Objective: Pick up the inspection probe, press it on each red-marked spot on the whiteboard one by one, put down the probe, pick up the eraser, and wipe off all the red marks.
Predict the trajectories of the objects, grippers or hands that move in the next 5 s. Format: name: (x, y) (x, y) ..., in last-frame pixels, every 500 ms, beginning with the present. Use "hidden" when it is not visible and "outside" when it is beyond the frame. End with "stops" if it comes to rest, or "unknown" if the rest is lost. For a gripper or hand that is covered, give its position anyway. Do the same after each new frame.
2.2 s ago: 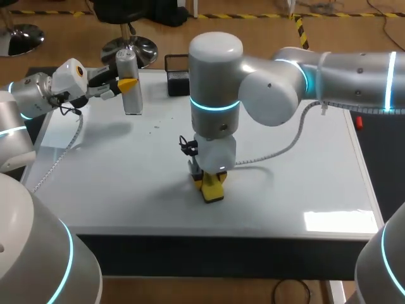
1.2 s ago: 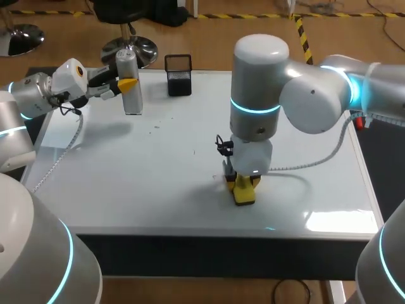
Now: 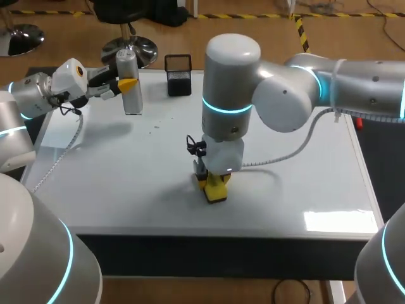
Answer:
yellow whiteboard eraser: (213, 184) (227, 185) (240, 185) (247, 179) (262, 164) (275, 137) (271, 117) (267, 96) (257, 89) (247, 85) (246, 87)
robot's right gripper: (213, 184) (224, 183) (240, 185) (246, 181) (262, 166) (283, 135) (288, 115) (272, 96) (250, 87) (247, 86) (246, 87)

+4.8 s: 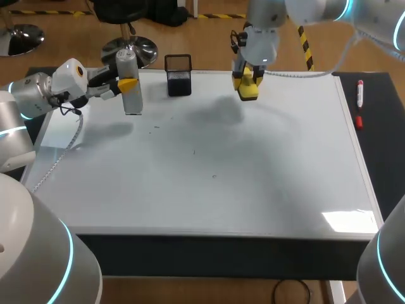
yellow whiteboard eraser: (247, 85) (245, 89) (234, 88) (229, 88) stops
robot's right gripper: (247, 86) (245, 89) (234, 89) (229, 89) (227, 88) (225, 82) (237, 67) (247, 59) (258, 51) (276, 47) (293, 46)

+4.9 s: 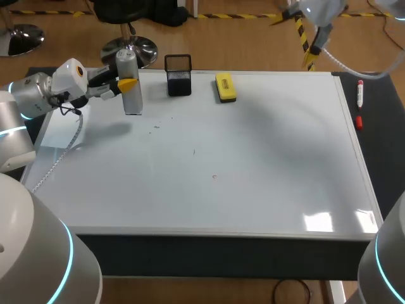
silver cylindrical inspection probe: (130, 82) (130, 82) (130, 82) (130, 74) (140, 44) (155, 39) (171, 34) (176, 39) (178, 46) (180, 52) (179, 57)
robot's left gripper: (131, 71) (131, 71) (131, 71) (131, 63) (141, 33) (161, 22) (175, 22) (180, 24) (181, 33) (183, 42) (182, 45)
robot's right gripper: (289, 47) (299, 46) stops

